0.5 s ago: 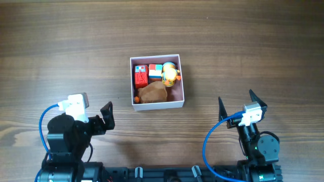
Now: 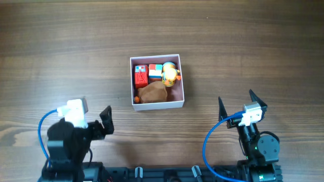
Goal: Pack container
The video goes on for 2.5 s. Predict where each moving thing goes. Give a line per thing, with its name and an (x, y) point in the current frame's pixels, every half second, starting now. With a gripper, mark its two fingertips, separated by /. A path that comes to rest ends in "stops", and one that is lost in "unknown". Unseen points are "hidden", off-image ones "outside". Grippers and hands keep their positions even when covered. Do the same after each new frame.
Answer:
robot's left gripper: (82, 109)/(110, 106) (79, 94)/(107, 93) (81, 98)/(108, 96) stops

